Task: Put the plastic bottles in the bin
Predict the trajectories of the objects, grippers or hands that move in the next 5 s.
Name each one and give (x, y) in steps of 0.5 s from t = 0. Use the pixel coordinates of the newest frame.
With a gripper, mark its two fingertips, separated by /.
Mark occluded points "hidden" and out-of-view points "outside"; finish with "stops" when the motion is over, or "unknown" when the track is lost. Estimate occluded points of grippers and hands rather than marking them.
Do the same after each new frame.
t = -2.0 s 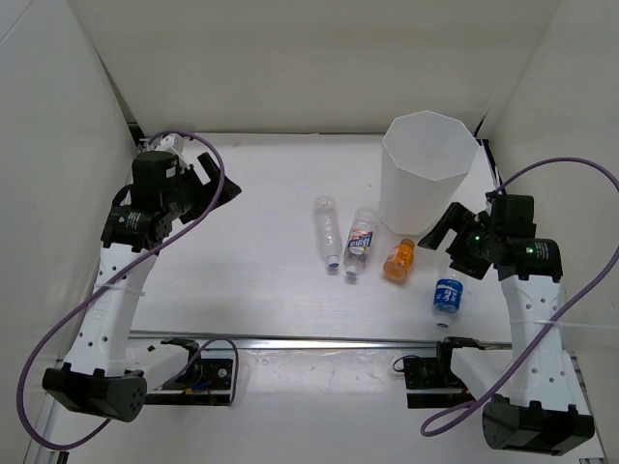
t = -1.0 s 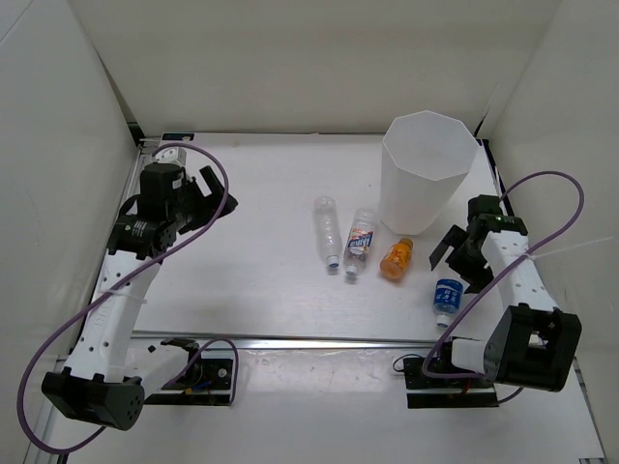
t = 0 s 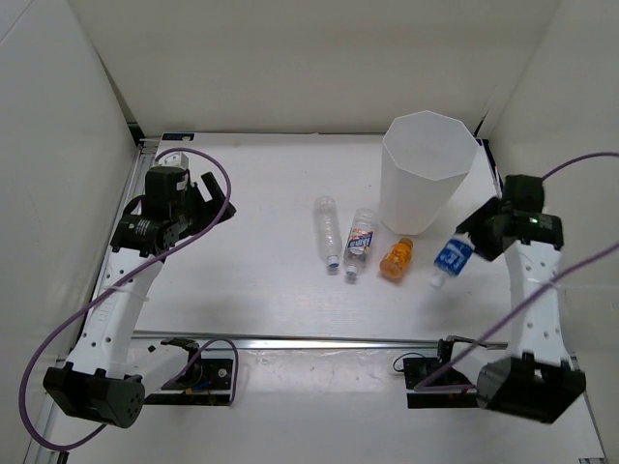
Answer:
blue-label water bottle: (458, 250) (474, 144) (445, 113) hidden hidden hidden hidden hidden hidden hidden hidden
small orange bottle: (397, 259) (397, 259) (397, 259) (397, 259) (397, 259) (397, 259) (403, 256) (420, 217) (413, 182) hidden hidden
robot's left gripper: (201, 222)/(233, 208) (204, 223)/(235, 208) (203, 222)/(235, 208) (203, 223)/(235, 209) (211, 233)/(244, 221) (211, 235)/(243, 224) (208, 239)/(241, 227) (208, 238)/(241, 226) (214, 229)/(247, 217) (245, 191)/(274, 178) (294, 193)/(320, 180)
robot's right gripper: (458, 232)/(473, 248) (479, 122)/(492, 139) (438, 87)/(468, 106) (454, 155)/(485, 178) (404, 257)/(426, 280) (390, 255)/(411, 277) (395, 253)/(407, 265) (412, 211)/(427, 224) (421, 116)/(445, 134) (438, 97)/(469, 115) (438, 108)/(468, 125)

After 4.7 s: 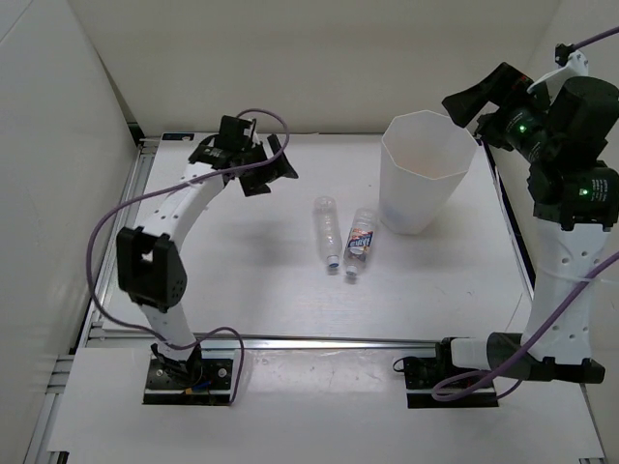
clear unlabeled bottle: (328, 232) (328, 232) (321, 227) (309, 207) (324, 78) (383, 99) (404, 148) (409, 168) stops
robot's left gripper: (270, 189)/(296, 175) (304, 196)/(330, 186) (312, 220)/(338, 212) (298, 206)/(312, 200) (302, 58)/(317, 50) (367, 75)/(381, 71) (395, 89)/(424, 91) (327, 143)/(357, 156) (333, 219)/(358, 229) (350, 214)/(375, 222) (348, 232)/(373, 240)
robot's right gripper: (446, 99)/(478, 115) (438, 108)/(469, 126) (444, 110)/(478, 127) (446, 111)/(480, 129) (452, 110)/(487, 129) (479, 123)/(517, 144) (483, 134)/(521, 157) (477, 156)/(514, 179) (465, 163)/(501, 185) stops

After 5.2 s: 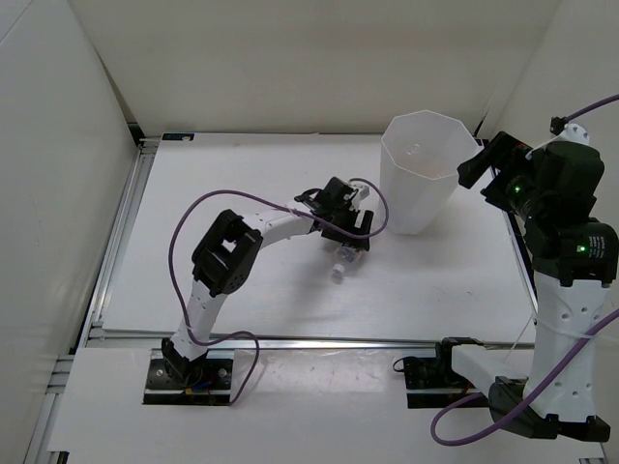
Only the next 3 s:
clear bottle with blue and orange label: (350, 246) (323, 230) (358, 101) (392, 84) (422, 121) (422, 160) (422, 166)
robot's left gripper: (343, 241)/(368, 248) (312, 234)/(335, 241) (352, 53)/(380, 57) (380, 92)/(401, 86) (412, 106)/(437, 104) (371, 122)/(399, 129) (265, 159)/(300, 167)
robot's right gripper: (462, 166)/(499, 185) (463, 172)/(501, 192) (476, 167)/(512, 192) (478, 172)/(512, 199) (470, 184)/(502, 211) (474, 164)/(506, 193) (462, 162)/(497, 185)

